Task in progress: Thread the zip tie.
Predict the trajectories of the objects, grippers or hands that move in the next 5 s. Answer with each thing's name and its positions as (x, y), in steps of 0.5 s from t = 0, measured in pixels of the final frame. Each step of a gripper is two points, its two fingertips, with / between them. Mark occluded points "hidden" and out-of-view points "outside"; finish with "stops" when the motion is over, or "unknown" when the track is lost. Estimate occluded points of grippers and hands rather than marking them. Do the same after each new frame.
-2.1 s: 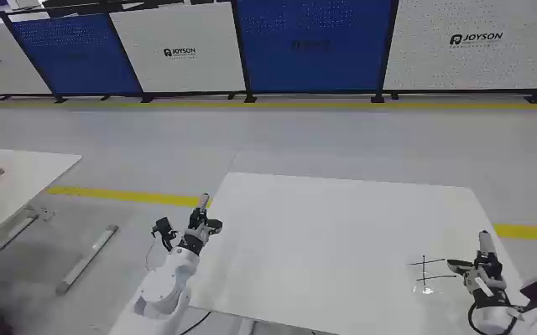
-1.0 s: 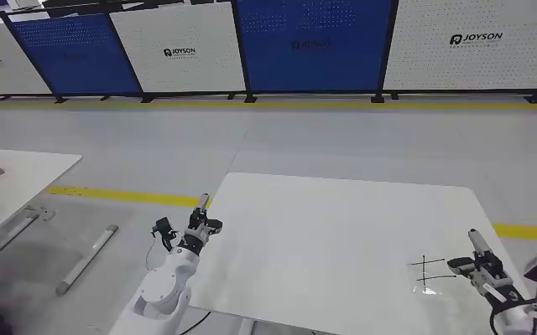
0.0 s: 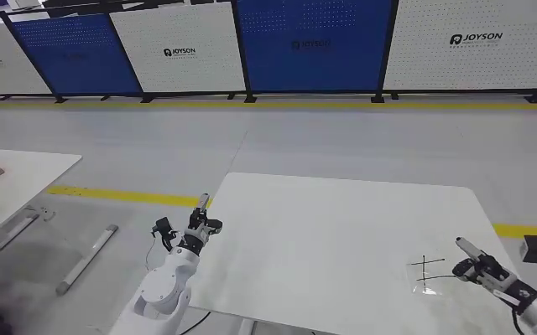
robot's right gripper: (458, 239)/(456, 265) (475, 250)/(470, 275) (463, 249)/(463, 277) (457, 256)/(463, 283) (455, 254)/(461, 281) (456, 253)/(462, 280) (457, 250)/(463, 277) (449, 251)/(458, 277) (450, 259)/(454, 273) (447, 265)/(450, 273) (450, 269)/(452, 274)

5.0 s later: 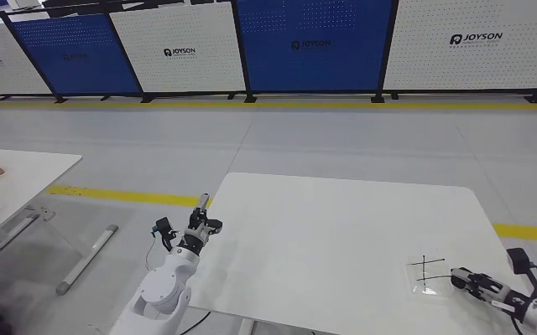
black zip tie: (436, 277) (439, 276) (448, 273) (446, 273) (431, 262) (421, 251) (417, 246) (417, 246) (417, 246) (414, 245) (397, 242)
robot's left gripper: (215, 220)/(205, 192) (215, 220)/(205, 192) (215, 220)/(205, 192) (215, 220)/(205, 192) (215, 220)/(205, 192) (215, 220)/(205, 192) (215, 220)/(205, 192) (246, 232)/(246, 209) (250, 234)/(254, 212) (278, 256)/(286, 238) (278, 256)/(286, 238)
robot's right gripper: (450, 269)/(452, 274) (452, 271)/(452, 272) (469, 267)/(468, 267) (468, 263)/(468, 264) (453, 260)/(453, 261) (446, 248)/(446, 248) (437, 245)/(437, 245) (437, 245)/(437, 245) (437, 245)/(437, 245) (437, 244)/(437, 245) (393, 241)/(393, 241)

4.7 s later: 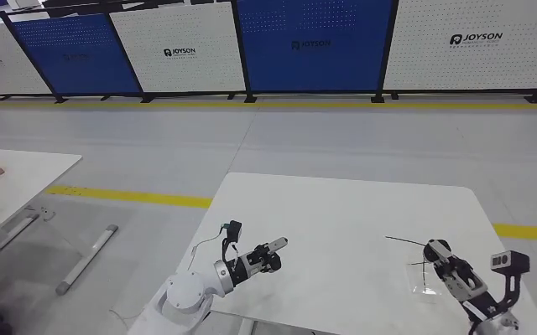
black zip tie: (409, 241) (389, 243) (373, 245) (368, 245) (366, 246) (363, 248) (360, 250) (359, 250) (349, 256) (347, 257) (344, 256)
robot's left gripper: (278, 256)/(286, 238) (278, 256)/(286, 238) (278, 256)/(286, 238) (278, 256)/(286, 238) (302, 265)/(306, 247) (300, 250)/(306, 230) (302, 251)/(310, 230) (306, 249)/(313, 225) (306, 249)/(313, 225) (306, 249)/(313, 225) (319, 251)/(325, 224)
robot's right gripper: (428, 240)/(428, 240) (393, 241)/(393, 241) (389, 242)/(389, 242) (383, 241)/(383, 241) (383, 241)/(383, 241) (377, 246)/(377, 246) (375, 247)/(375, 247) (375, 247)/(375, 247) (362, 253)/(362, 253) stops

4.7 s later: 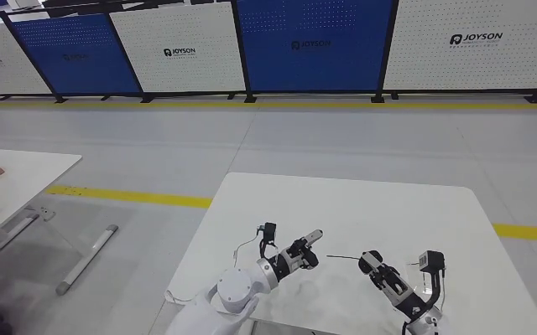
black zip tie: (347, 257) (342, 256) (337, 255) (337, 253) (336, 252) (336, 250) (336, 250) (336, 252) (336, 253) (332, 249) (326, 243)
robot's left gripper: (314, 254)/(321, 229) (320, 252)/(326, 224) (324, 256)/(329, 228) (329, 258)/(330, 229) (331, 257)/(335, 231) (335, 246)/(338, 236) (336, 244)/(337, 242) (338, 248)/(340, 244) (339, 247)/(339, 246) (336, 253)/(341, 244) (339, 248)/(339, 248)

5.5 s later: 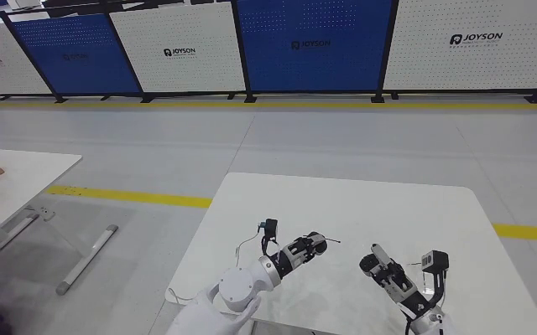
black zip tie: (321, 238) (314, 229) (308, 221) (306, 217) (301, 216) (307, 221) (318, 229) (318, 235) (319, 241) (322, 243) (328, 248)
robot's left gripper: (325, 234)/(325, 234) (326, 239)/(326, 239) (308, 214)/(308, 214) (307, 214)/(307, 214) (301, 212)/(300, 212) (308, 211)/(308, 211) (321, 234)/(321, 233) (328, 231)/(328, 230) (323, 234)/(323, 234) (322, 237)/(322, 237) (332, 242)/(332, 242)
robot's right gripper: (373, 246)/(364, 257) (385, 250)/(368, 266) stops

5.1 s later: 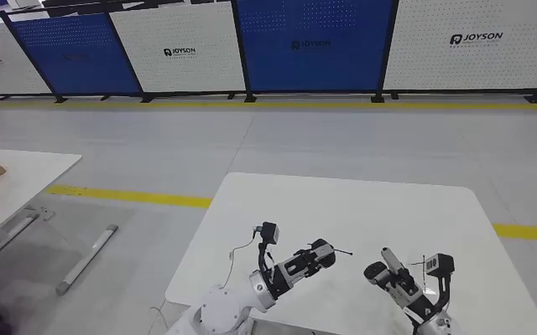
black zip tie: (330, 249) (332, 252) (332, 253) (334, 255) (337, 258) (338, 257) (336, 252) stops
robot's left gripper: (334, 244)/(334, 244) (337, 248)/(337, 248) (335, 250)/(335, 249) (340, 246)/(340, 246) (341, 250)/(341, 250) (342, 253)/(342, 253) (339, 247)/(339, 247) stops
robot's right gripper: (385, 250)/(368, 266) (385, 250)/(368, 266) (385, 250)/(368, 266) (385, 250)/(368, 266) (385, 250)/(368, 266) (385, 250)/(368, 266) (385, 250)/(368, 266) (395, 240)/(385, 258) (410, 228)/(408, 251) (419, 222)/(436, 249) (413, 223)/(438, 250)

